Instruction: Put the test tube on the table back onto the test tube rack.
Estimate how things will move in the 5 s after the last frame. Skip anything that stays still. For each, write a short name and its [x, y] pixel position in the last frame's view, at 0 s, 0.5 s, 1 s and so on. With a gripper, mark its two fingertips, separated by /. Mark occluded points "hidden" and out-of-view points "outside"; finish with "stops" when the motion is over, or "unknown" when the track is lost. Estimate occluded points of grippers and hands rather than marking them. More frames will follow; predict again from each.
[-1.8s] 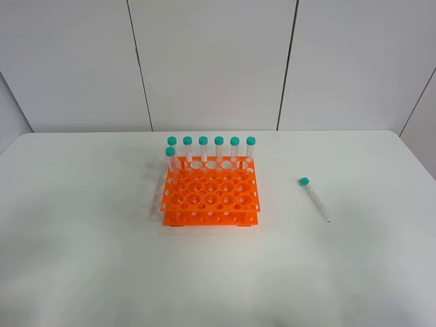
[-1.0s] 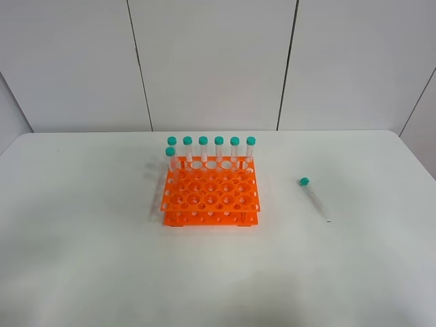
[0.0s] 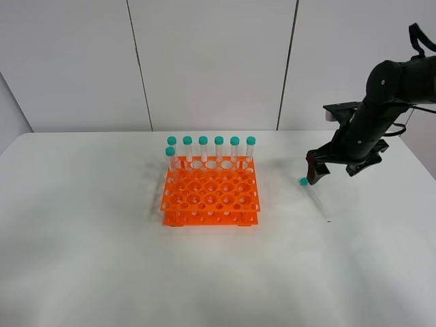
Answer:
clear test tube with green cap: [315, 199] [315, 199] [315, 199] [315, 199] [324, 165] [369, 170] [292, 153] [237, 184] [216, 190] stops
left gripper: outside outside outside outside outside outside outside outside [94, 151]/[74, 165] [147, 148]/[131, 162] [197, 153]/[185, 165]
right gripper: [311, 184]/[352, 176] [306, 196]/[344, 188] [302, 207]/[339, 199] [314, 208]/[328, 205] [324, 176]/[334, 174] [369, 188]/[381, 184] [293, 172]/[305, 179] [239, 201]/[251, 207] [217, 208]/[229, 213] stops

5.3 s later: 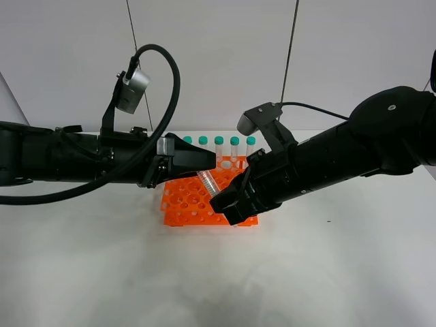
right gripper: [214, 208]/[227, 213] [215, 211]/[228, 216] [214, 211]/[228, 215] [216, 209]/[242, 214] [219, 207]/[260, 212] [270, 190]/[316, 190] [331, 169]/[381, 164] [357, 171]/[410, 164] [384, 213]/[428, 207] [418, 262]/[435, 259] outside

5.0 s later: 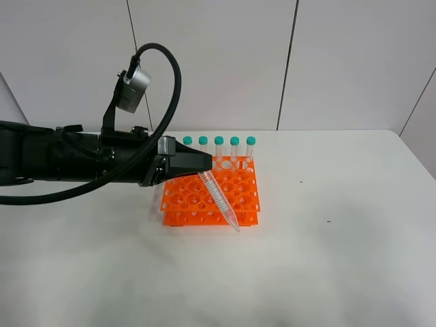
clear test tube with green cap: [217, 194] [215, 173] [199, 143] [189, 121] [183, 113] [187, 136] [189, 152] [189, 162] [189, 168] stops
left gripper: [212, 161]/[208, 166] [206, 136]/[202, 142] [187, 106]/[184, 111] [186, 110]/[184, 98] [189, 116]/[186, 95] [202, 126]/[194, 114] [207, 138]/[197, 127] [207, 151]/[198, 138] [206, 159]/[198, 146] stops

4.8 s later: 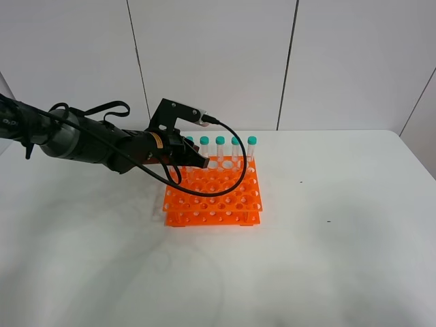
left gripper: [207, 163]/[198, 149] [206, 162]/[198, 149] [206, 165]/[197, 151] [206, 162]/[194, 145] [194, 108]/[181, 90] [153, 99]/[125, 90] [102, 120]/[68, 117] [48, 159]/[20, 160] [3, 236]/[0, 236] outside outside

